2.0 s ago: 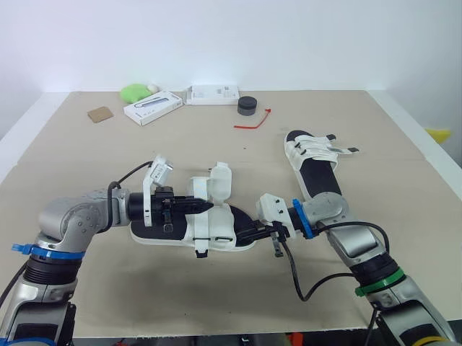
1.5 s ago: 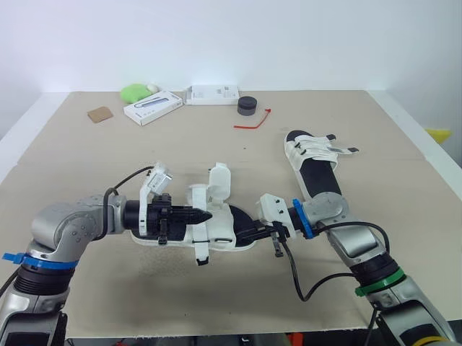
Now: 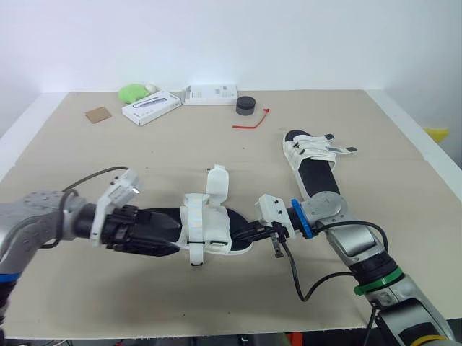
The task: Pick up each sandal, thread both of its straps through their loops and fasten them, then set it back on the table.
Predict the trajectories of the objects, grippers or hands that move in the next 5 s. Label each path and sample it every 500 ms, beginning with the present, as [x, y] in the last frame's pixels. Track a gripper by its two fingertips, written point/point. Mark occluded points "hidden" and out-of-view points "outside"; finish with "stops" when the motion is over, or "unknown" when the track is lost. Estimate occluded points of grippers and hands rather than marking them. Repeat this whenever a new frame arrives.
left gripper: [181, 226]/[180, 249] [186, 238]/[187, 266] [190, 251]/[193, 282] [196, 261]/[198, 280] [202, 272]/[203, 277] [196, 307]/[197, 309] [195, 310]/[196, 320] [188, 295]/[189, 334] [181, 259]/[175, 300] [195, 280]/[200, 279] [207, 266]/[213, 253]

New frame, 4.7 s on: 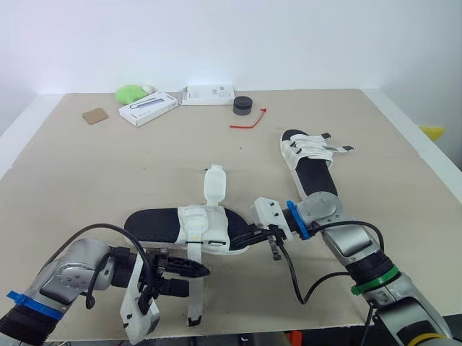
left gripper: [201, 289]/[210, 271] [212, 250]/[214, 240] [222, 226]/[221, 221] [209, 208]/[208, 205] [194, 202]/[193, 199] [191, 201]/[190, 198] [190, 205]/[189, 203] [188, 208]/[181, 202] [190, 204]/[183, 197] [195, 197]/[194, 195] [197, 180]/[197, 178]

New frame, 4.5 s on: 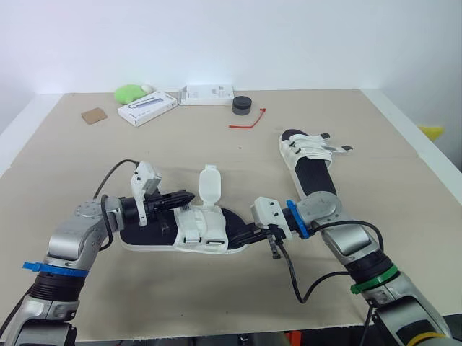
left gripper: [195, 197]/[194, 195] [197, 180]/[197, 178] [200, 168]/[201, 164] [207, 172]/[211, 160] [214, 175]/[221, 155] [219, 179]/[228, 153] [214, 187]/[222, 164] [222, 178]/[234, 154] [227, 164]/[228, 161] [226, 159]/[226, 156] [228, 185]/[230, 187]

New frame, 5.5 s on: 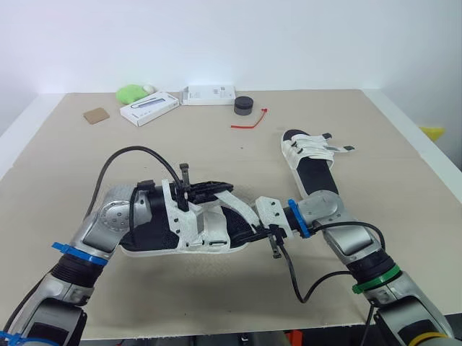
left gripper: [232, 189]/[234, 186] [227, 183]/[228, 179] [225, 196]/[228, 188] [218, 217]/[224, 194] [202, 226]/[207, 191] [193, 232]/[191, 226] [192, 251]/[190, 285] [188, 257]/[190, 290] [200, 262]/[203, 293] [203, 254]/[206, 274] [209, 234]/[210, 240]

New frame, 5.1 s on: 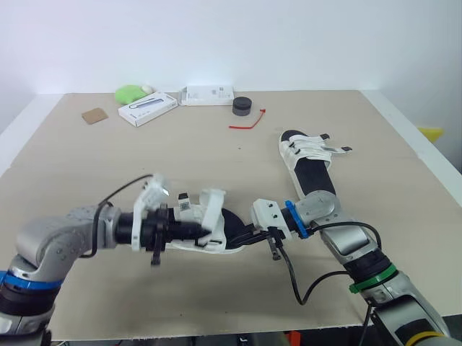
left gripper: [210, 231]/[211, 233] [218, 216]/[218, 218] [220, 228]/[220, 231] [224, 228]/[224, 231] [226, 229]/[226, 231] [228, 230]/[228, 232] [229, 231]/[229, 233] [228, 233]/[228, 235] [227, 233]/[227, 237] [225, 217]/[229, 227] [220, 213]/[222, 225]

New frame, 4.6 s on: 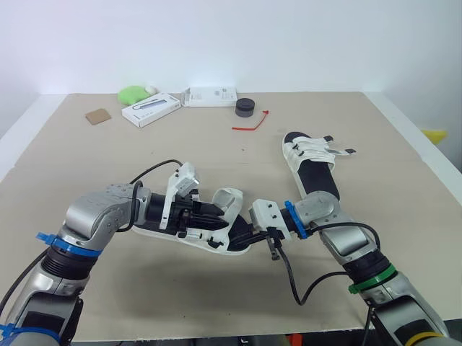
left gripper: [224, 213]/[229, 224] [219, 213]/[221, 226] [221, 208]/[222, 223] [224, 207]/[224, 217] [227, 206]/[227, 212] [229, 206]/[229, 208] [224, 210]/[224, 213] [224, 211]/[225, 217] [224, 211]/[226, 222] [223, 218]/[225, 226] [223, 227]/[223, 230]

